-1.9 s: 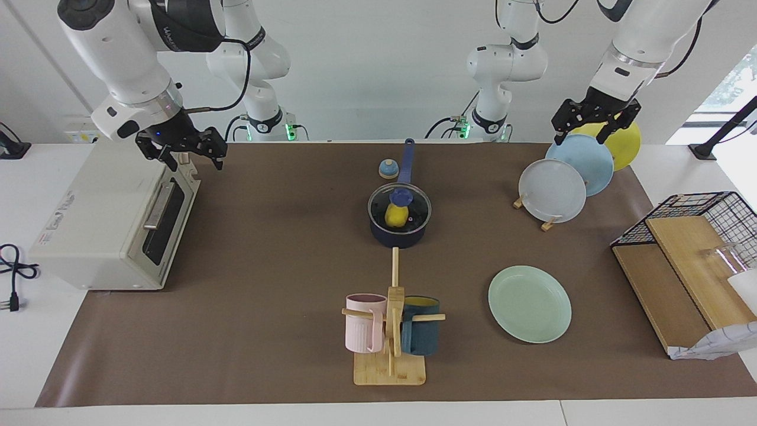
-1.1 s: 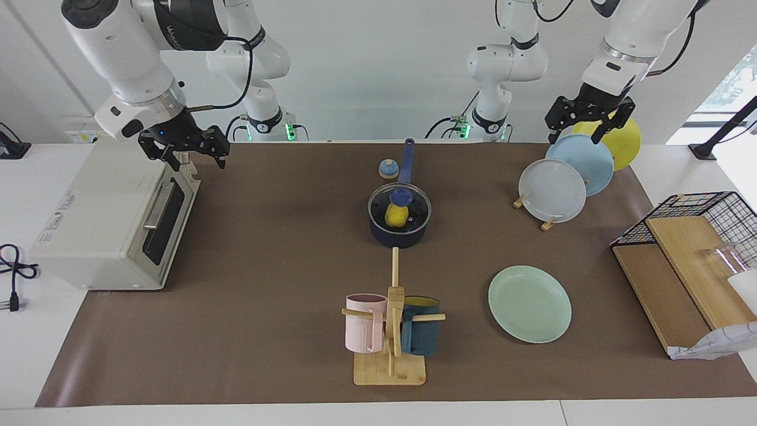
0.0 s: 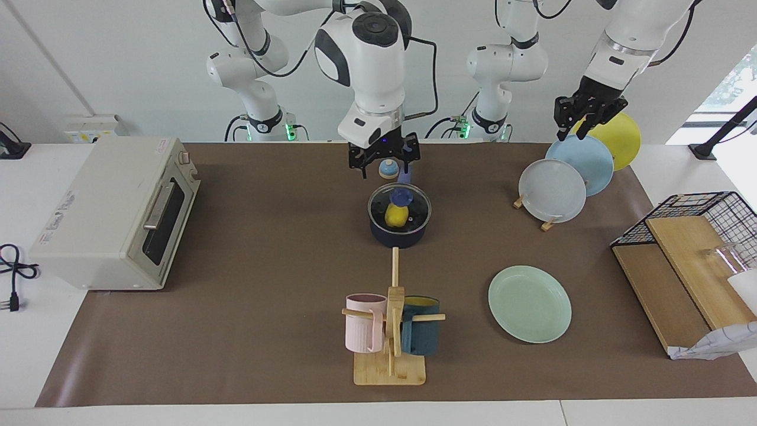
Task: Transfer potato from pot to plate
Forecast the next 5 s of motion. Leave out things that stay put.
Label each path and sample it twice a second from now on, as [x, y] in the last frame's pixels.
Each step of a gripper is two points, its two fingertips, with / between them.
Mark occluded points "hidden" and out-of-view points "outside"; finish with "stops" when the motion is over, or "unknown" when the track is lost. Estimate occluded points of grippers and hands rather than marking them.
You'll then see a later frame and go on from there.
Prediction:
glass lid with blue knob: [399, 208] [399, 208] [399, 208] [399, 208] [378, 214] [312, 232] [263, 245] [254, 247] stops
robot's left gripper: [562, 137]/[583, 135] [571, 137]/[574, 136] [559, 136]/[593, 133] [558, 135]/[597, 131] [558, 135]/[596, 131] [536, 134]/[574, 133] [444, 150]/[480, 149] [384, 188]/[416, 191] [384, 198]/[416, 202] [376, 204]/[406, 209] [376, 204]/[406, 209]
robot's right gripper: [364, 176]/[402, 172] [394, 199]/[428, 193] [389, 203]/[419, 197] [390, 201]/[411, 197] [381, 201]/[403, 196] [297, 227]/[322, 220] [238, 244]/[260, 234] [238, 243]/[261, 232] [217, 216]/[255, 207] [203, 173]/[246, 169] [175, 172]/[218, 172]

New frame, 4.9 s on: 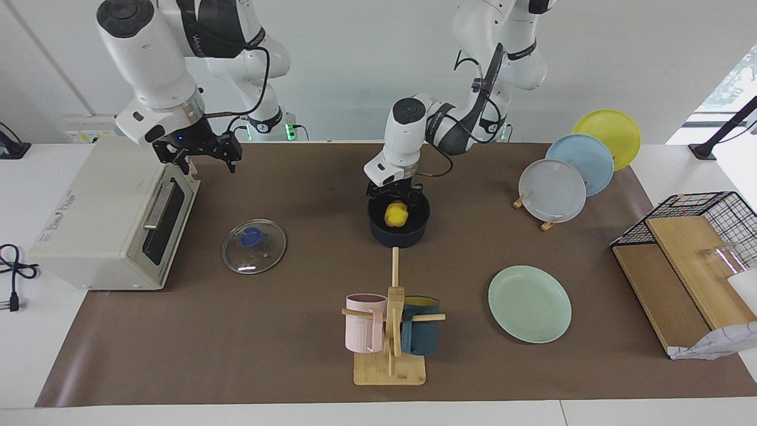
yellow potato: [396, 214] [396, 214] [396, 214] [396, 214] [394, 214] [393, 215] [394, 217] [405, 214] [418, 199] [494, 233] [524, 280]
robot's left gripper: [376, 204]/[406, 209] [382, 208]/[412, 212] [383, 209]/[413, 213] [381, 207]/[409, 211] [380, 206]/[408, 210] [381, 207]/[404, 210] [384, 209]/[403, 211] [396, 211]/[415, 213] [409, 189]/[430, 190] [489, 224]/[510, 223] [527, 284]/[547, 282]
robot's right gripper: [189, 172]/[231, 170] [167, 171]/[210, 172] [173, 177]/[217, 177] [169, 173]/[212, 173] stops

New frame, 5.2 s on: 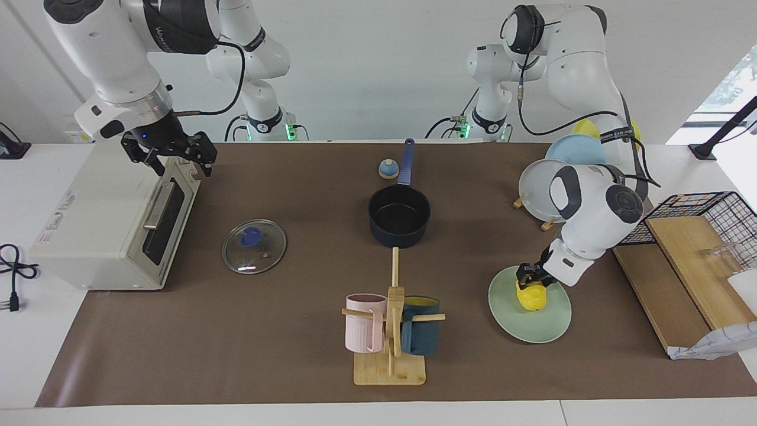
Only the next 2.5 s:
robot's left gripper: [524, 286]/[544, 285] [520, 286]/[547, 284] [558, 237]/[594, 234] [573, 140]/[611, 139] [559, 143]/[597, 141] [566, 139]/[606, 138]

